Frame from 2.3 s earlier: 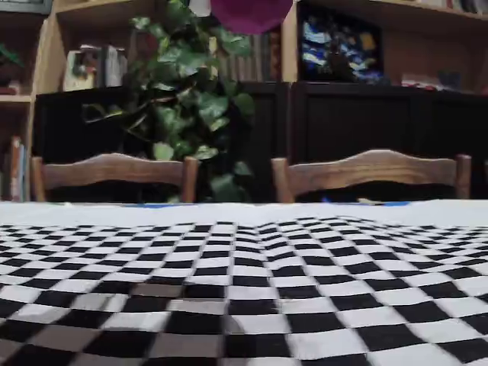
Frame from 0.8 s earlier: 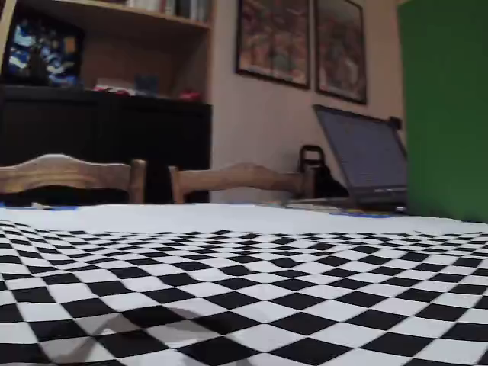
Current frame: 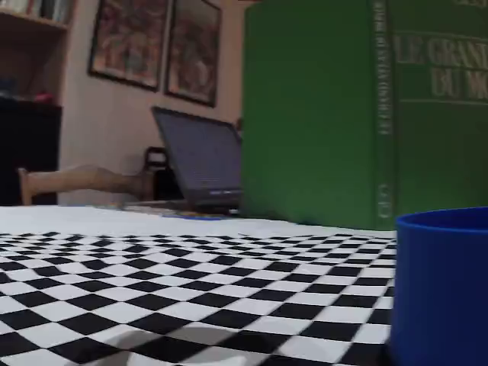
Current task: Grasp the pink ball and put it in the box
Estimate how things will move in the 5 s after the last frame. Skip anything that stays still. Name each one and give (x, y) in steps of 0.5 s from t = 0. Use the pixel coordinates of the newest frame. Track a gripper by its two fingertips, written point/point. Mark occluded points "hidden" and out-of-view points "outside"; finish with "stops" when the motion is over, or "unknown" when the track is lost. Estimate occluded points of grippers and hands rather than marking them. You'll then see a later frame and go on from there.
pink faceted ball: hidden hidden hidden (249, 0) (250, 10) (250, 21) (250, 37) (249, 75) (249, 90) (249, 105) (249, 118)
white robot gripper: outside outside outside outside outside outside (193, 52)/(307, 47) (188, 89)/(310, 88) (186, 105)/(312, 104) (185, 120)/(314, 119) (184, 134)/(315, 133)

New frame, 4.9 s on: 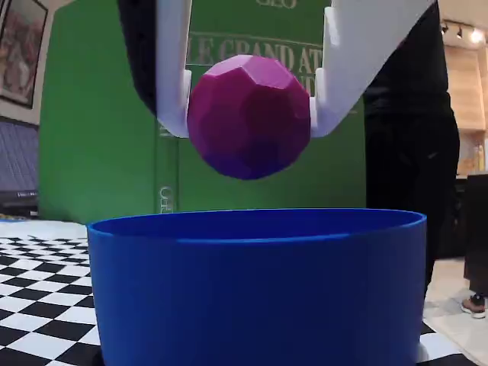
pink faceted ball: (249, 117) (249, 122) (249, 127) (244, 179) (237, 243) (226, 294) (201, 294) hidden hidden hidden hidden
white robot gripper: (184, 133)/(315, 132) (184, 137)/(315, 137) (184, 142)/(315, 142) (168, 143)/(314, 144) (148, 143)/(313, 146) (133, 140)/(311, 145) (134, 121)/(309, 130) outside outside outside outside

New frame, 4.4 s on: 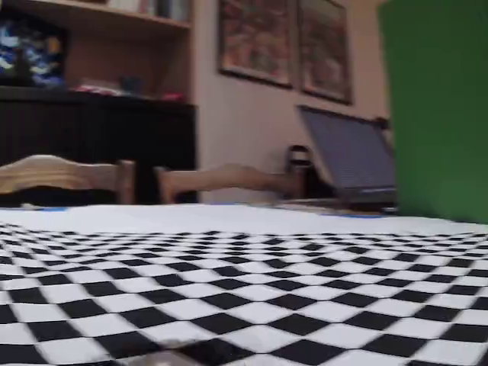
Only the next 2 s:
white robot gripper: outside outside outside (276, 159)/(280, 173) (279, 227)/(284, 247)

